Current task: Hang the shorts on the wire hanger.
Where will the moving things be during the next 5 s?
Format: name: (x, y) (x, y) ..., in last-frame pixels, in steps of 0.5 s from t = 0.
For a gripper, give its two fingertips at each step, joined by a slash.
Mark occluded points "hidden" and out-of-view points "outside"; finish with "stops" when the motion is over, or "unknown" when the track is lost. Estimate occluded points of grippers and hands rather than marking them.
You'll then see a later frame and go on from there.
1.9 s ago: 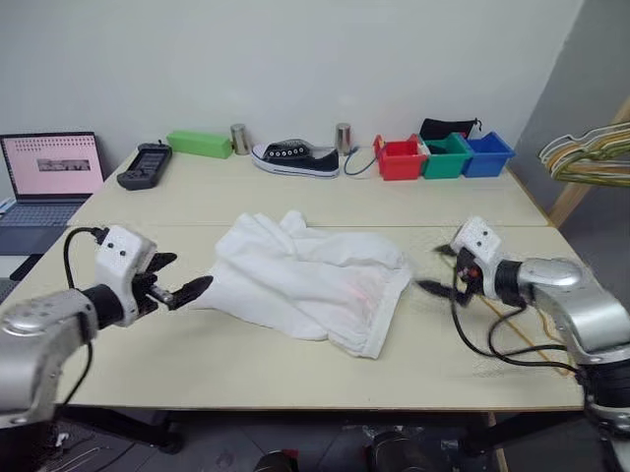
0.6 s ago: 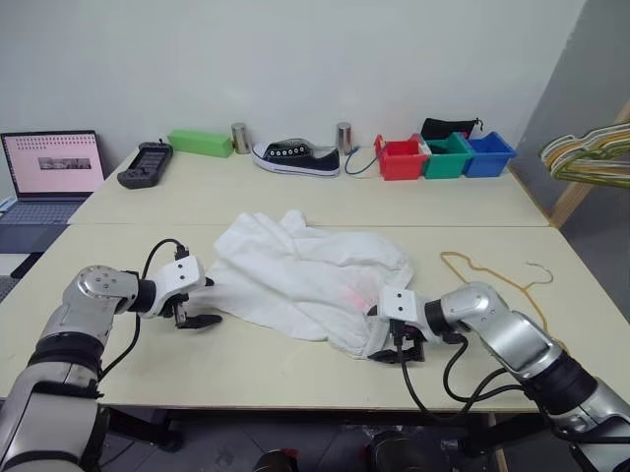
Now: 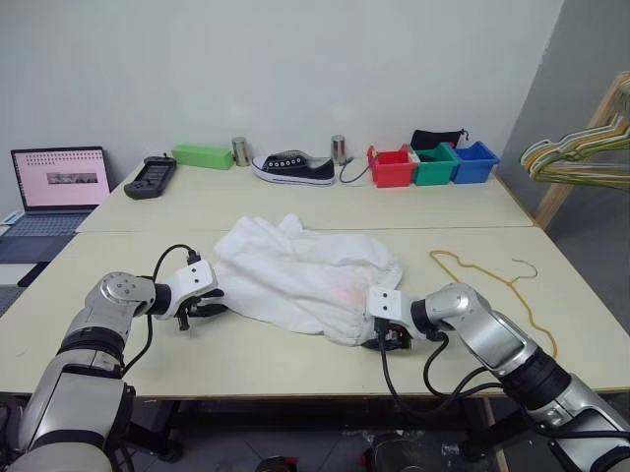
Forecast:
white shorts: (301, 280) (305, 274) (305, 305) (276, 54) (288, 197) (296, 266) (301, 281) (304, 291) (300, 295) (279, 302) (261, 308)
yellow wire hanger: (499, 299) (502, 300) (493, 298) (485, 292) (489, 293) (500, 298) (503, 300) (503, 300) (499, 299) (465, 285) (453, 282)
left gripper: (224, 293)/(228, 307) (222, 299)/(224, 303) (225, 351)/(227, 357) (113, 8)/(111, 12) (165, 231)/(167, 235) (190, 338)/(191, 343) (191, 351)/(192, 356) (189, 343)/(190, 368) (276, 284)/(283, 327) (360, 256)/(370, 303) (362, 263)/(372, 310)
right gripper: (365, 322)/(360, 344) (369, 313)/(367, 319) (402, 322)/(399, 327) (362, 20)/(361, 26) (362, 208)/(360, 213) (366, 300)/(364, 305) (373, 328)/(368, 340) (378, 328)/(377, 358) (445, 284)/(434, 317) (506, 274)/(489, 306) (514, 291)/(488, 309)

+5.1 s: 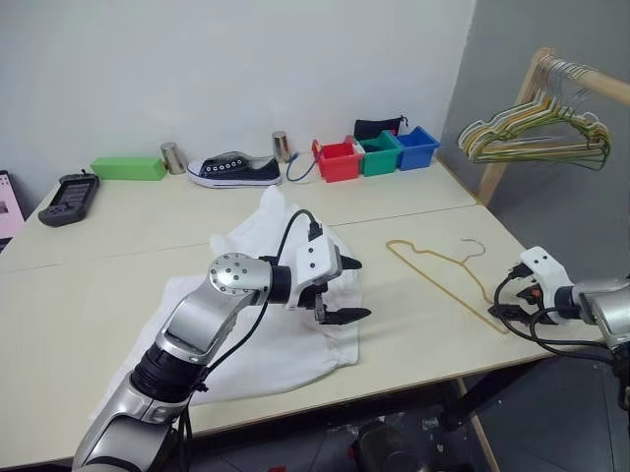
white shorts: (258, 310) (258, 310) (260, 310) (265, 308) (269, 307) stops
yellow wire hanger: (451, 281) (449, 281) (448, 245) (383, 204) (338, 179) (335, 177) (337, 182) (341, 199) (357, 215) (361, 212) (382, 229)
left gripper: (362, 265)/(372, 312) (359, 262)/(369, 309) (319, 223)/(335, 263) (302, 204)/(314, 240) (296, 203)/(304, 233) (297, 221)/(301, 233) (295, 218)/(297, 223) (288, 201)/(289, 206) (305, 207)/(305, 212) (304, 199)/(305, 210) (304, 183)/(312, 221)
right gripper: (516, 294)/(488, 310) (494, 294)/(484, 303) (490, 257)/(487, 262) (435, 198)/(433, 203) (394, 158)/(392, 164) (387, 155)/(385, 164) (393, 163)/(387, 189) (421, 164)/(401, 213) (418, 186)/(413, 218) (419, 213)/(418, 218) (442, 241)/(441, 246)

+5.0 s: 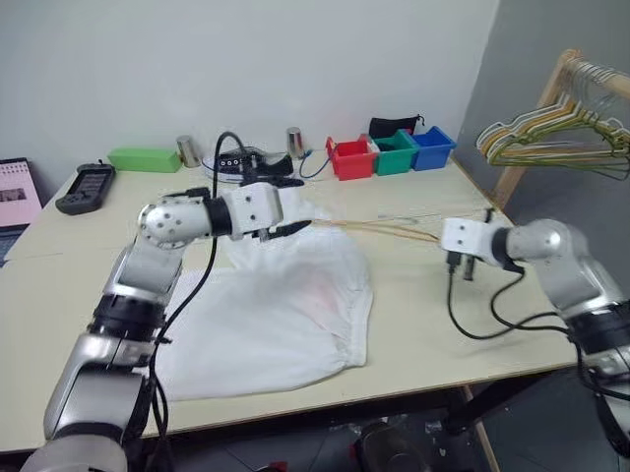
white shorts: (271, 305) (265, 306) (278, 300) (299, 293) (316, 292) (318, 289) (321, 286) (319, 281) (313, 279) (311, 283) (306, 283)
yellow wire hanger: (382, 229) (465, 288) (453, 358) (446, 347) (449, 349) (442, 343) (435, 337) (434, 320) (433, 311) (430, 309) (426, 291)
left gripper: (304, 183)/(312, 221) (293, 294)/(306, 340) (283, 305)/(300, 349) (280, 302)/(296, 347) (278, 303)/(294, 348) (278, 304)/(293, 350) (278, 305)/(292, 352) (277, 302)/(291, 349) (277, 299)/(291, 346) (278, 298)/(290, 345) (275, 286)/(287, 334)
right gripper: (442, 241)/(441, 246) (498, 362)/(494, 368) (482, 455)/(479, 462) (466, 450)/(462, 456) (475, 456)/(471, 462) (451, 440)/(448, 446) (427, 424)/(425, 430) (419, 397)/(418, 401) (417, 382)/(415, 386) (415, 379)/(413, 383) (410, 352)/(409, 356)

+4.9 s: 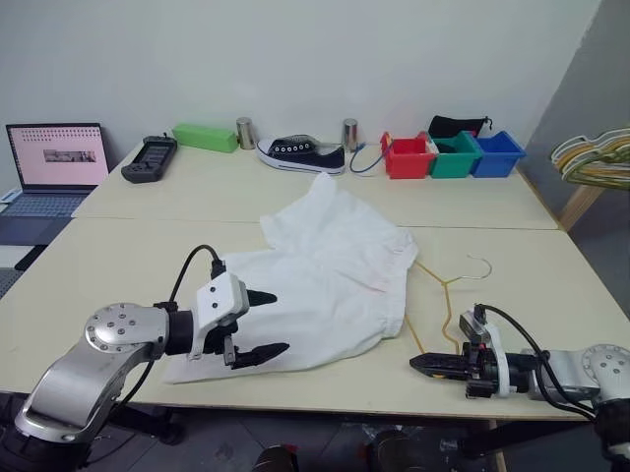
white shorts: (308, 283) (298, 282) (287, 281) (276, 283) (264, 291) (257, 297) (252, 300) (248, 302) (245, 307) (243, 307) (249, 304)
yellow wire hanger: (430, 299) (410, 260) (389, 221) (361, 198) (320, 207) (301, 209) (296, 208) (296, 208) (293, 221) (279, 223) (273, 226)
left gripper: (278, 298)/(289, 345) (264, 238)/(278, 288) (250, 178)/(267, 230) (249, 134)/(262, 186) (288, 157)/(273, 205) (280, 177)/(269, 218) (271, 191)/(267, 217) (267, 200)/(267, 212) (262, 220)/(263, 228) (247, 238)/(250, 243) (240, 246)/(244, 250)
right gripper: (411, 360)/(409, 364) (409, 321)/(408, 325) (408, 283)/(406, 287) (401, 248)/(400, 252) (376, 242)/(374, 247) (367, 240)/(365, 245) (366, 238)/(364, 243) (369, 235)/(367, 242) (390, 216)/(381, 243) (362, 270)/(342, 288) (332, 288)/(324, 295)

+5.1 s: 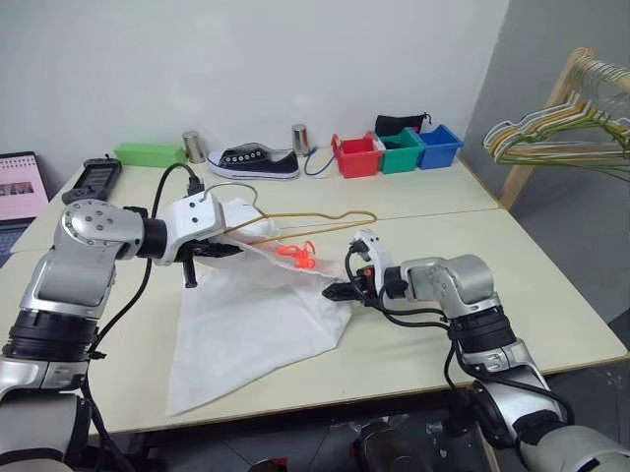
white shorts: (251, 303) (257, 300) (281, 303) (299, 293) (318, 283) (330, 278) stops
yellow wire hanger: (273, 227) (273, 225) (268, 248) (287, 248) (306, 248) (316, 252) (313, 258) (314, 252) (315, 258) (321, 246) (324, 240)
left gripper: (239, 247)/(243, 251) (239, 245)/(243, 249) (232, 265)/(237, 269) (250, 262)/(254, 266) (267, 258)/(270, 263) (278, 256)/(280, 263) (280, 258)/(281, 264) (281, 256)/(282, 262) (280, 259)/(282, 265) (277, 252)/(279, 258) (288, 216)/(286, 247)
right gripper: (327, 288)/(322, 294) (336, 276)/(334, 280) (357, 265)/(354, 268) (354, 255)/(351, 259) (351, 245)/(348, 249) (359, 234)/(353, 255) (372, 240)/(367, 278) (374, 251)/(368, 293) (368, 247)/(370, 273) (367, 252)/(368, 259) (369, 253)/(369, 259)

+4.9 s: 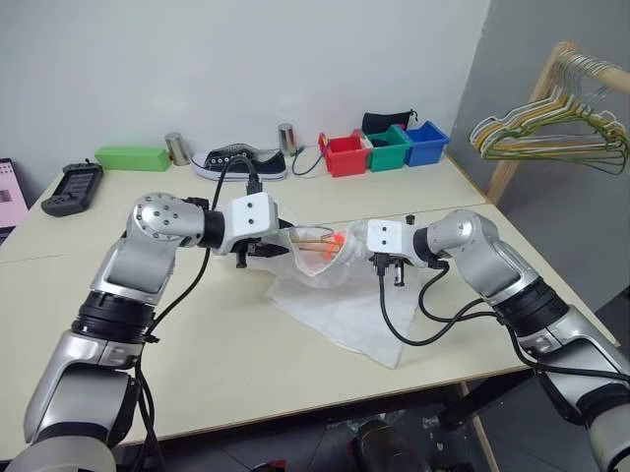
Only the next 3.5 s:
white shorts: (327, 280) (330, 267) (412, 274) (531, 248) (560, 245) (561, 254) (557, 256) (576, 286)
yellow wire hanger: (321, 245) (338, 221) (466, 224) (598, 184) (627, 165) hidden hidden hidden
left gripper: (294, 225)/(289, 251) (262, 180)/(271, 230) (354, 173)/(372, 218) (444, 145)/(474, 193) (451, 142)/(485, 187) (440, 144)/(473, 188) (402, 156)/(435, 193) (256, 217)/(302, 223)
right gripper: (367, 252)/(368, 259) (376, 257)/(374, 262) (467, 272)/(464, 277) (587, 230)/(583, 235) (624, 185)/(619, 192) (628, 146)/(620, 190) (606, 148)/(560, 164) (462, 198)/(412, 205)

